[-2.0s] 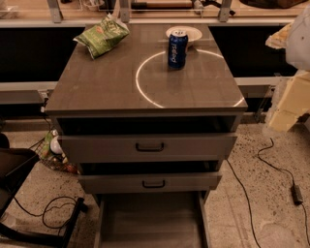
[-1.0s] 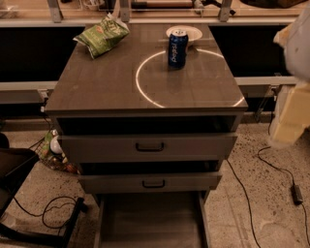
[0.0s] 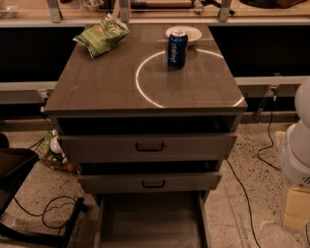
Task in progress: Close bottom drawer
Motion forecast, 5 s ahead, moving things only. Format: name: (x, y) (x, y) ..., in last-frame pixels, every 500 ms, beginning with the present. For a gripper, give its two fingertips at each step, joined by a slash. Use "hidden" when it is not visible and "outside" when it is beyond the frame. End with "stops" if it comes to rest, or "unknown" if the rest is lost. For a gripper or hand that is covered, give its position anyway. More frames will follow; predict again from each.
robot gripper with yellow fingers: (277, 134)/(292, 229) (267, 144)/(281, 235) (245, 173)/(254, 246) (230, 205)/(237, 246) (222, 223)/(229, 246) (219, 231)/(224, 246) (215, 232)/(220, 246) (210, 242)/(215, 246) outside outside outside

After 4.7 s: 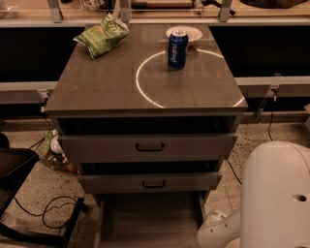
gray drawer with black handle: (153, 227) (153, 227) (153, 227) (153, 227) (152, 225) (152, 223) (152, 221) (152, 218) (152, 213) (151, 211) (151, 209)
robot gripper with yellow fingers: outside outside outside outside outside outside outside (170, 242)/(175, 244) (167, 232)/(170, 236) (166, 227)/(170, 232) (166, 224)/(169, 229)

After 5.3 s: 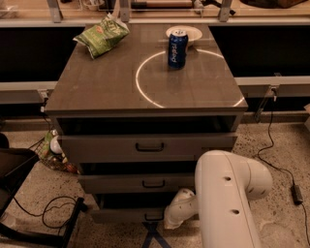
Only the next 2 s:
robot gripper with yellow fingers: (165, 223)/(169, 227) (166, 220)/(169, 224) (168, 217)/(171, 220) stops

